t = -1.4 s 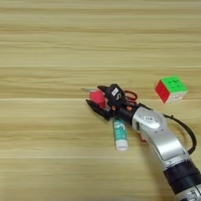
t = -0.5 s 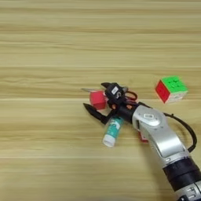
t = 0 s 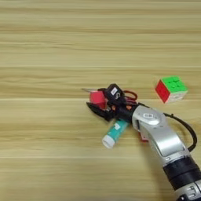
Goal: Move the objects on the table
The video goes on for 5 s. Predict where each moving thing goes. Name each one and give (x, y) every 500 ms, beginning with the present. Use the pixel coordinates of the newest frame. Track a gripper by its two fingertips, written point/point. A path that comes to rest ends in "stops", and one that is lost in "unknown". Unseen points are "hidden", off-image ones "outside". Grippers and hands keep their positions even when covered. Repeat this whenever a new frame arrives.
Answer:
red cube block: (98, 100) (92, 100) (85, 100) (78, 110) (76, 121) (75, 123) stops
teal and white glue stick: (117, 131) (115, 129) (113, 127) (109, 123) (102, 116) (101, 115) stops
black robot gripper: (86, 103)/(97, 90) (80, 104)/(91, 89) (74, 105)/(84, 88) (67, 117)/(76, 98) (65, 128)/(73, 109) (64, 132)/(71, 112) (62, 126)/(74, 101) (65, 109)/(81, 82) (84, 83)/(103, 60) (117, 67)/(138, 49) (143, 73)/(167, 61)

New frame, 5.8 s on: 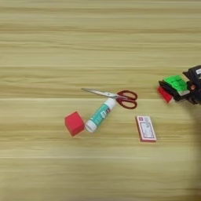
Rubik's cube: (174, 89) (169, 85) (164, 81) (159, 77) (155, 83) (153, 87) (153, 89) stops
black robot gripper: (159, 81)/(183, 73) (154, 80)/(177, 70) (150, 78)/(171, 68) (146, 76)/(165, 65) (143, 84)/(161, 72) (140, 89)/(158, 77) (137, 89)/(156, 77) (134, 87)/(156, 73) (135, 99)/(155, 84) (135, 111)/(155, 94) (136, 123)/(155, 104)

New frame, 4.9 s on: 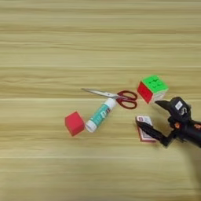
small red and white box: (146, 129) (143, 127) (140, 125) (140, 125) (141, 124) (142, 123) (165, 112) (177, 112) stops
black robot gripper: (136, 121)/(155, 102) (133, 129)/(151, 110) (130, 132)/(147, 113) (130, 130)/(144, 114) (132, 127)/(142, 116) (133, 126)/(143, 116) (157, 113)/(167, 105) (168, 113)/(178, 106) (166, 107)/(181, 97) (164, 101)/(183, 89) (158, 95)/(179, 82)

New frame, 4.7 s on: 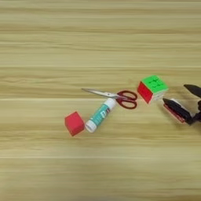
Rubik's cube: (153, 89) (153, 89) (153, 89) (150, 88) (136, 83) (122, 78) (113, 114) (105, 146) (104, 155) stops
black robot gripper: (163, 99)/(184, 85) (154, 93)/(175, 80) (146, 90)/(167, 77) (138, 93)/(158, 79) (126, 90)/(145, 73) (114, 87)/(131, 66) (108, 127)/(114, 99) (105, 161)/(101, 128) (105, 170)/(99, 138) (104, 173)/(100, 138) (103, 172)/(94, 131)

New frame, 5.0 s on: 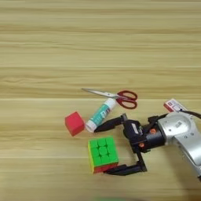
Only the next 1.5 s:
black robot gripper: (103, 172)/(94, 131) (102, 152)/(97, 113) (102, 135)/(100, 100) (101, 117)/(103, 87)

